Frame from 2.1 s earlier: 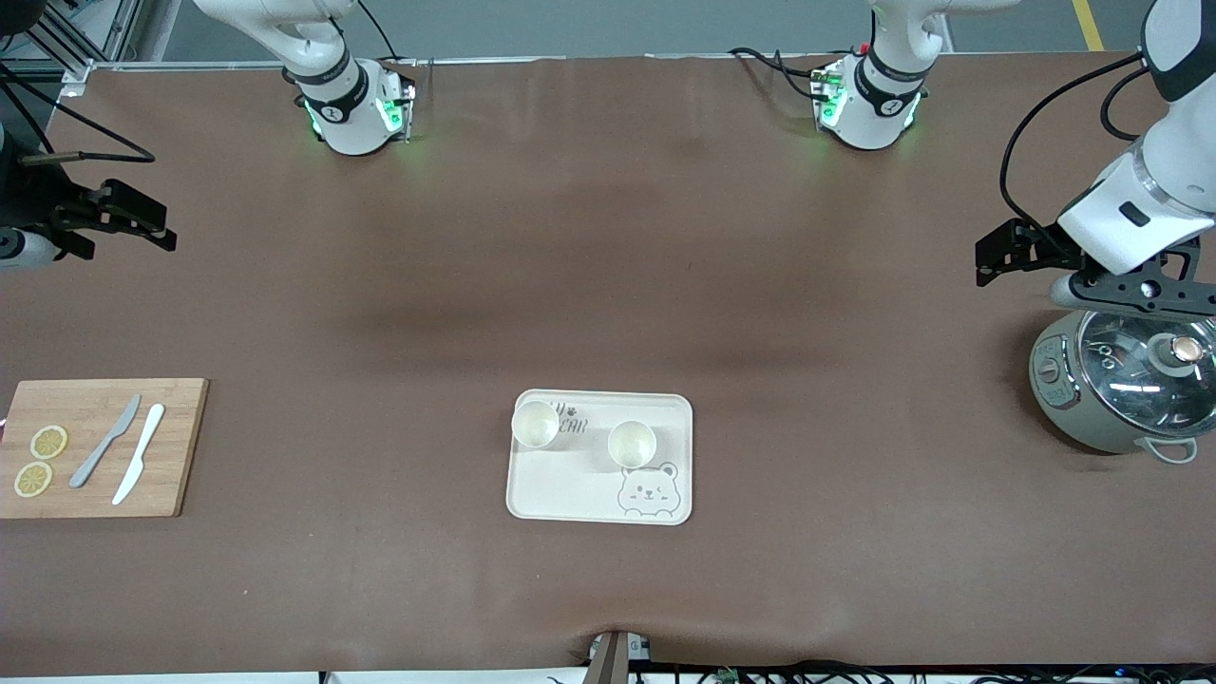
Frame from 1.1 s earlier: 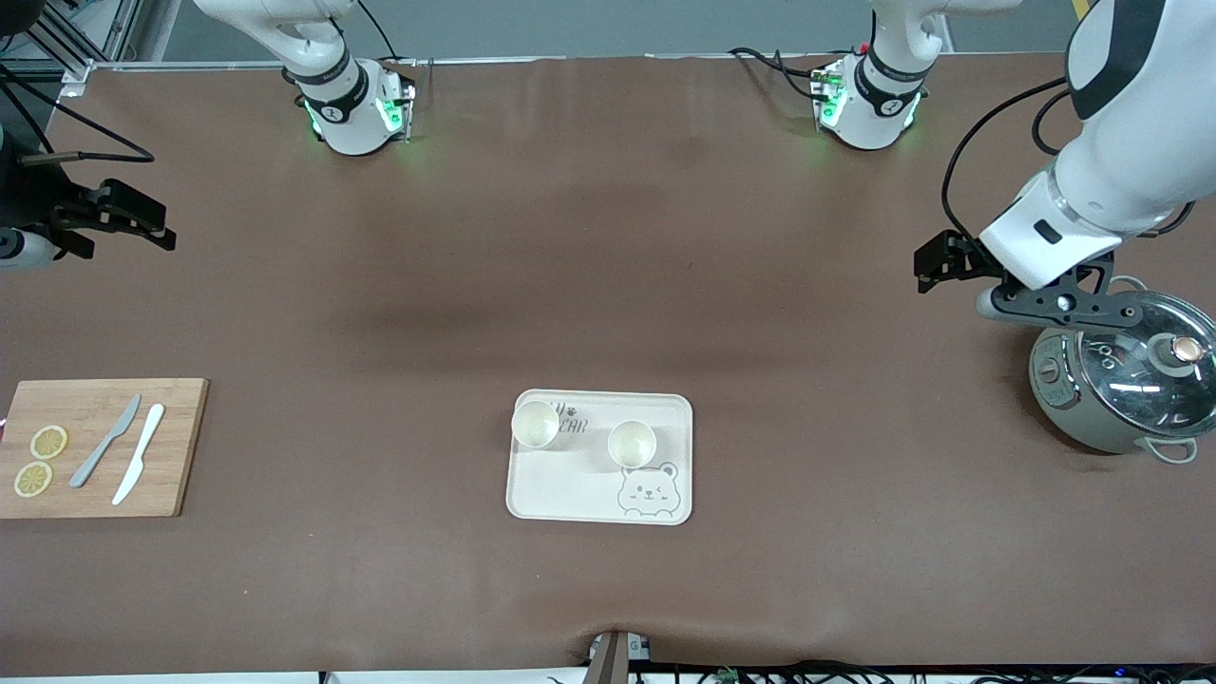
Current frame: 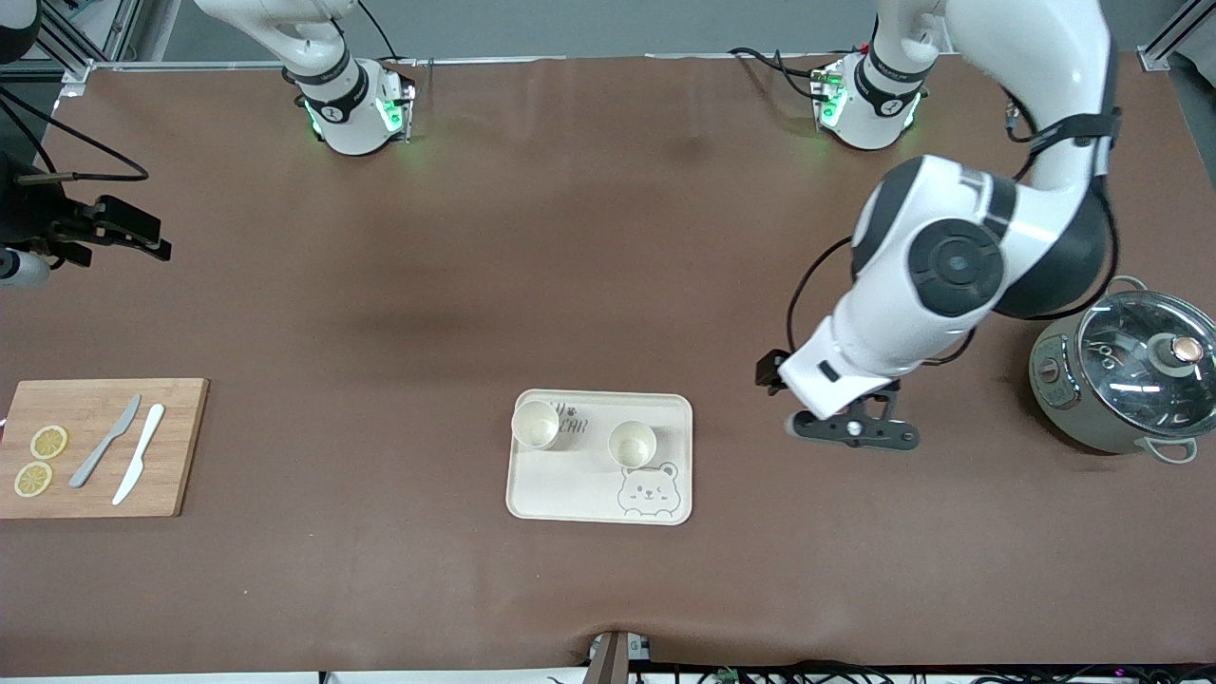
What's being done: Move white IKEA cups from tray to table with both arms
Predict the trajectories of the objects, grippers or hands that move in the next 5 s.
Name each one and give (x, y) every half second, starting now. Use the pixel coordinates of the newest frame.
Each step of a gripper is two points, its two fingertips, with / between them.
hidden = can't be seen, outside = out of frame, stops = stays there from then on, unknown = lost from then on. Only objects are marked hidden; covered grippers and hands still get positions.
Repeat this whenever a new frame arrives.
robot's left gripper: (771, 389)/(839, 398) (712, 414)/(777, 422) (686, 432)/(747, 439) (652, 438)/(709, 444) (644, 437)/(699, 443) (640, 443)/(694, 449) (631, 447)/(683, 453) (628, 449)/(680, 456) (637, 453)/(669, 456) (650, 456)/(652, 456) (652, 456)/(654, 456)
robot's right gripper: (95, 260)/(167, 254) (95, 261)/(168, 256) (109, 272)/(179, 267) (143, 302)/(207, 298) (147, 312)/(211, 309) (139, 316)/(204, 313) (168, 312)/(231, 317) (199, 316)/(256, 321) (224, 313)/(279, 328) (248, 311)/(302, 328) (280, 312)/(331, 336)

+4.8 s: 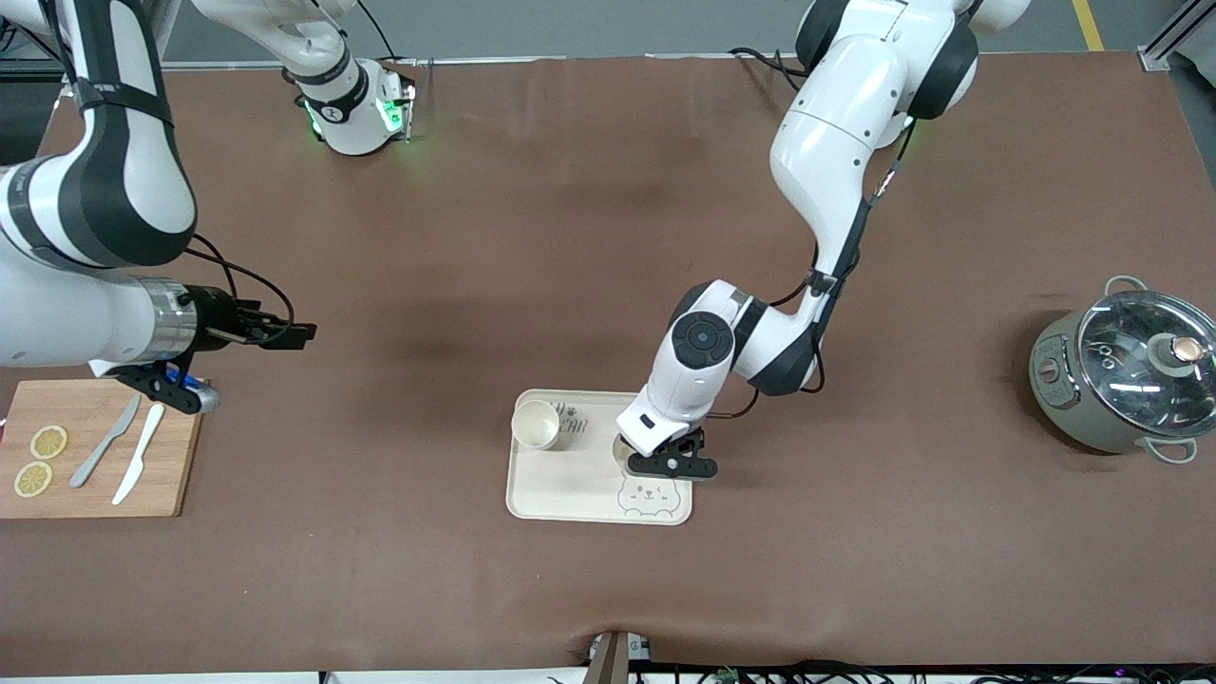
white cup: (536, 424) (536, 424) (536, 424) (536, 424) (536, 424) (536, 424) (536, 424) (536, 424) (536, 424) (532, 425) (508, 421)
white cup: (635, 447) (667, 426) (700, 406) (737, 386) (792, 365) (847, 345) (879, 332) (873, 334) (869, 340) (865, 346) (860, 350)
robot's left gripper: (650, 456)/(652, 456) (656, 453)/(659, 453) (683, 425)/(685, 425) (770, 389)/(772, 390) (856, 348)/(859, 348) (886, 341)/(889, 342) (899, 341)/(901, 341) (886, 342)/(888, 342) (885, 349)/(887, 350) (880, 356)/(882, 357) (876, 358)/(878, 358)
robot's right gripper: (260, 308)/(311, 330) (302, 318)/(352, 344) (337, 339)/(383, 370) (397, 356)/(438, 392) (453, 372)/(488, 411) (480, 376)/(512, 416) (501, 379)/(530, 420) (510, 386)/(537, 423) (523, 399)/(533, 412) (528, 410)/(529, 411) (504, 406)/(504, 406)

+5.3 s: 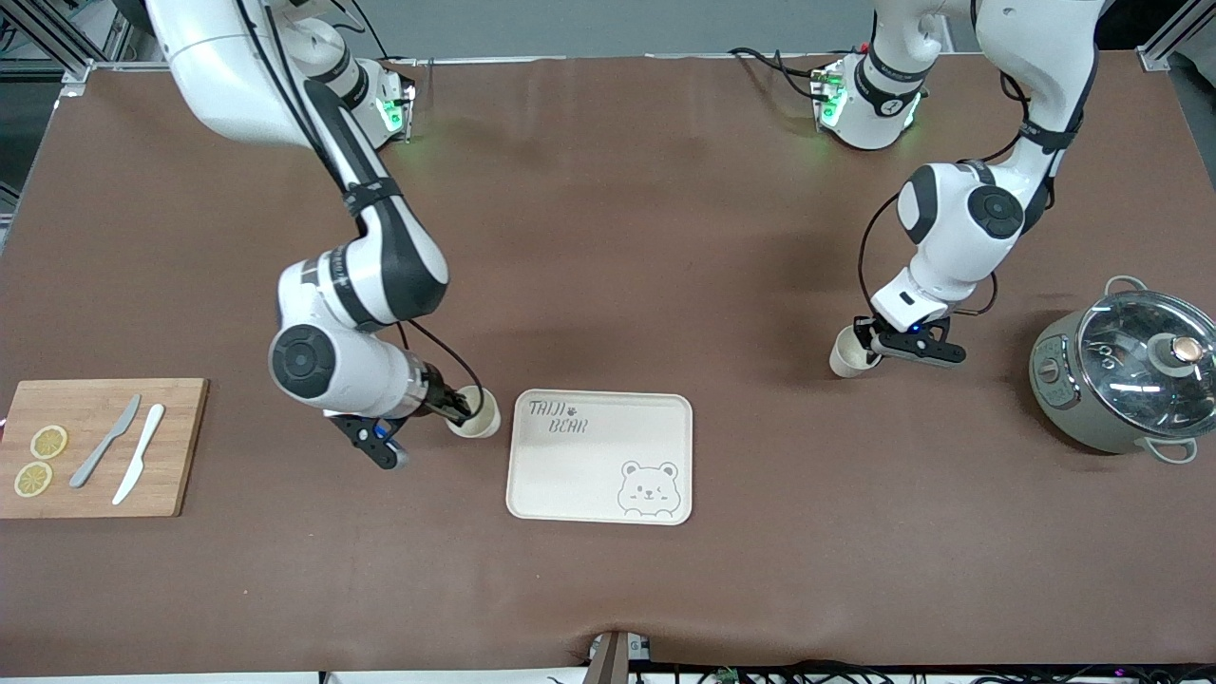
white cup: (473, 412) (404, 389) (333, 376) (292, 374) (268, 373) stops
robot's left gripper: (869, 360)/(871, 361) (859, 362)/(861, 363) (866, 364)/(868, 365) (860, 363)/(862, 364) (859, 364)/(861, 364) (842, 363)/(871, 369) (836, 364)/(886, 376) (844, 360)/(895, 373) (869, 338)/(924, 353) (913, 316)/(978, 327) (958, 288)/(1033, 297)
robot's right gripper: (461, 399)/(462, 400) (383, 379)/(384, 380) (316, 369)/(317, 369) (262, 373)/(263, 373) (242, 371)/(243, 371) (243, 370)/(246, 370) (230, 364)/(259, 365) (200, 367)/(250, 368) (146, 369)/(204, 367) (111, 352)/(175, 348) (80, 337)/(149, 330)

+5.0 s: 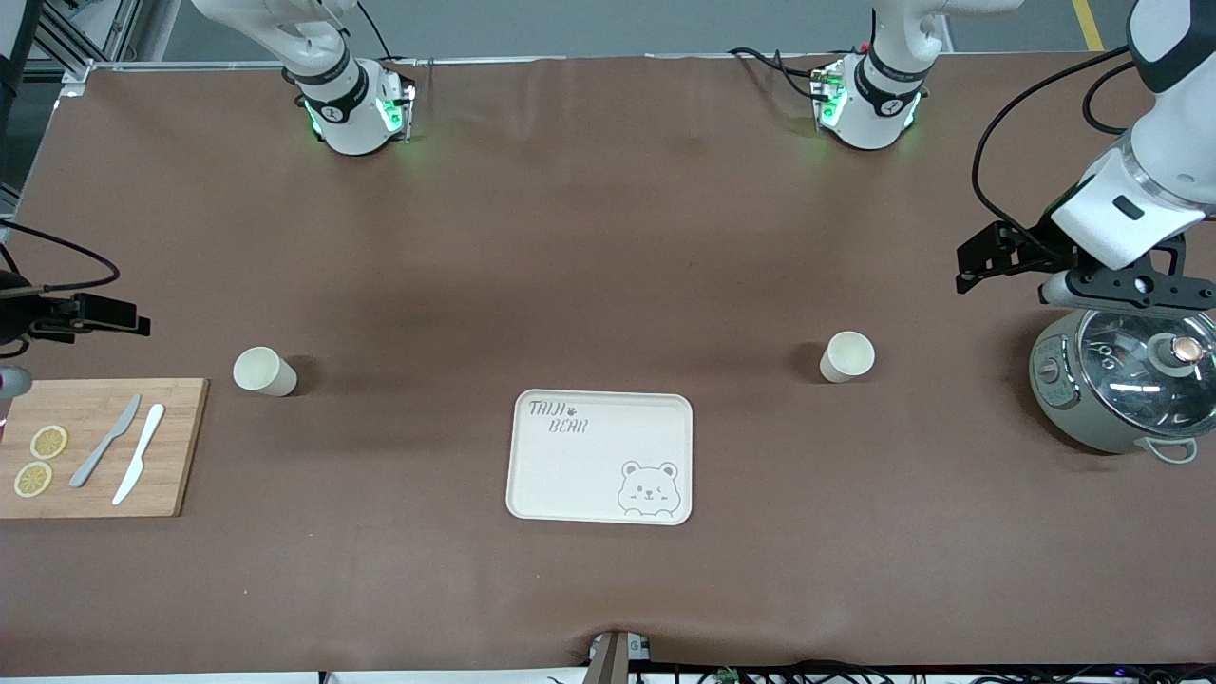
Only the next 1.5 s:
robot's left gripper: (960, 287)/(1035, 297) (964, 270)/(1040, 279) (966, 260)/(1043, 268) (963, 259)/(1040, 267)
robot's right gripper: (78, 335)/(147, 328) (45, 304)/(120, 295) (31, 251)/(113, 241) (44, 243)/(122, 234)

